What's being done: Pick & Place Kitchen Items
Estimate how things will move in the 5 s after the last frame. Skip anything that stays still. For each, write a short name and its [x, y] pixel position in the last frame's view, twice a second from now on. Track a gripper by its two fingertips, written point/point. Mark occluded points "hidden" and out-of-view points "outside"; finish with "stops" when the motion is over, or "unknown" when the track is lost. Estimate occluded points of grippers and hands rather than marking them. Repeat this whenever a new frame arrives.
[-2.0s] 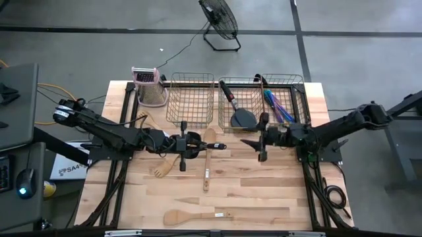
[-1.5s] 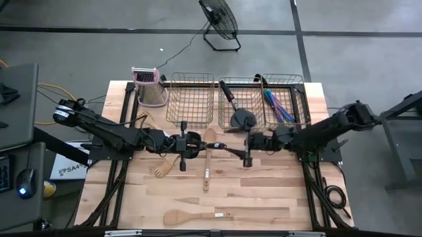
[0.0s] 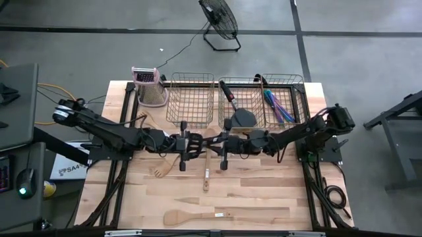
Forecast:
black slotted spatula: [203, 144] [225, 126] [243, 112] [245, 110] [246, 108] [249, 104] [251, 108] [250, 131] [245, 154] [244, 156] [242, 157]
robot's left gripper: [207, 141]/[206, 151] [203, 139]/[203, 150] [202, 140]/[202, 151] [202, 140]/[202, 151] [202, 140]/[202, 151] [203, 136]/[204, 147] [215, 121]/[215, 132] [218, 133]/[216, 144] [222, 145]/[219, 155] [220, 154]/[216, 163] [218, 160]/[217, 162]
robot's right gripper: [202, 143]/[203, 140] [220, 120]/[221, 117] [234, 98]/[236, 96] [239, 94]/[241, 93] [235, 99]/[236, 97] [239, 102]/[239, 100] [243, 98]/[243, 95] [256, 135]/[254, 132] [248, 160]/[245, 157] [248, 160]/[246, 158] [243, 160]/[241, 158]

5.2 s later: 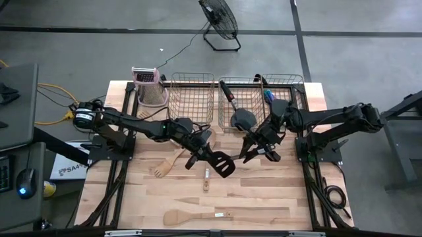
black slotted spatula: [241, 157] [242, 150] [242, 143] [243, 136] [240, 119] [239, 112] [239, 111] [239, 111] [239, 111] [246, 106] [253, 100]
robot's left gripper: [217, 162]/[217, 163] [217, 163]/[217, 163] [221, 155]/[221, 155] [223, 139]/[223, 140] [220, 121]/[220, 121] [218, 116]/[218, 116] [217, 114]/[217, 115] [216, 115]/[217, 115] [216, 115]/[217, 115] [216, 116]/[219, 121] [212, 118]/[215, 125]
robot's right gripper: [243, 160]/[241, 158] [239, 160]/[231, 150] [237, 153]/[231, 141] [243, 135]/[244, 125] [242, 123]/[248, 114] [236, 126]/[242, 116] [235, 117]/[242, 107] [236, 111]/[242, 102] [238, 108]/[240, 106] [239, 106]/[241, 104] [254, 92]/[257, 91]

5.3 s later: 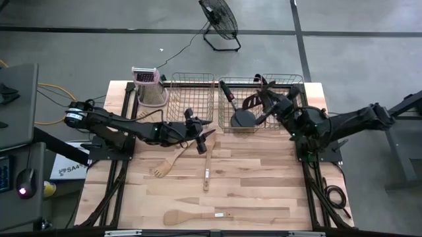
black slotted spatula: [258, 96] [249, 93] [240, 91] [237, 94] [236, 98] stops
robot's left gripper: [213, 122]/[216, 129] [204, 120]/[207, 127] [202, 122]/[205, 129] [202, 122]/[205, 129] [202, 122]/[205, 129] [202, 123]/[205, 129] [202, 123]/[205, 129] [202, 123]/[205, 129] [201, 123]/[204, 130] [200, 125]/[203, 131] [197, 129]/[200, 136]
robot's right gripper: [258, 90]/[260, 88] [246, 88]/[248, 86] [233, 82]/[234, 80] [228, 87]/[229, 85] [226, 93]/[228, 91] [228, 92]/[230, 91] [228, 92]/[229, 91] [227, 94]/[230, 92] [228, 94]/[234, 90] [236, 91]/[242, 87] [248, 97]/[254, 92]

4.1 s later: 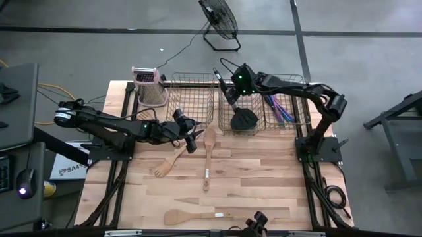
robot's left gripper: [201, 123]/[204, 130] [199, 125]/[202, 132] [197, 130]/[199, 136] [179, 131]/[183, 137] [167, 132]/[169, 138] [168, 137]/[167, 143] [175, 139]/[173, 145] [177, 139]/[175, 144] [177, 139]/[174, 145] [176, 146]/[174, 148] [175, 147]/[174, 149]
robot's right gripper: [229, 93]/[234, 88] [240, 93]/[245, 88] [249, 102]/[254, 96] [251, 125]/[255, 118] [251, 137]/[253, 128] [250, 140]/[252, 131] [249, 141]/[251, 132] [250, 146]/[251, 137] stops

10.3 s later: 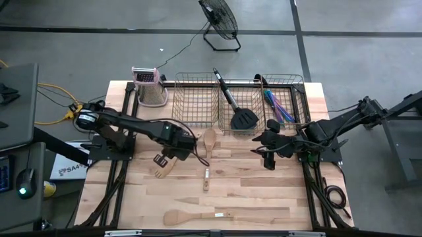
slotted wooden spoon: [162, 131] [162, 131] [165, 131] [176, 129] [190, 112] [195, 99] [194, 92] [195, 95] [197, 100] [199, 107] [199, 109]
robot's left gripper: [176, 151]/[174, 153] [180, 148]/[178, 150] [185, 143]/[183, 146] [195, 137]/[193, 140] [206, 127]/[204, 129] [206, 108]/[204, 110] [205, 101]/[203, 103] [203, 104]/[201, 106] [206, 108]/[204, 110] [208, 109]/[204, 113] [204, 102]/[201, 107]

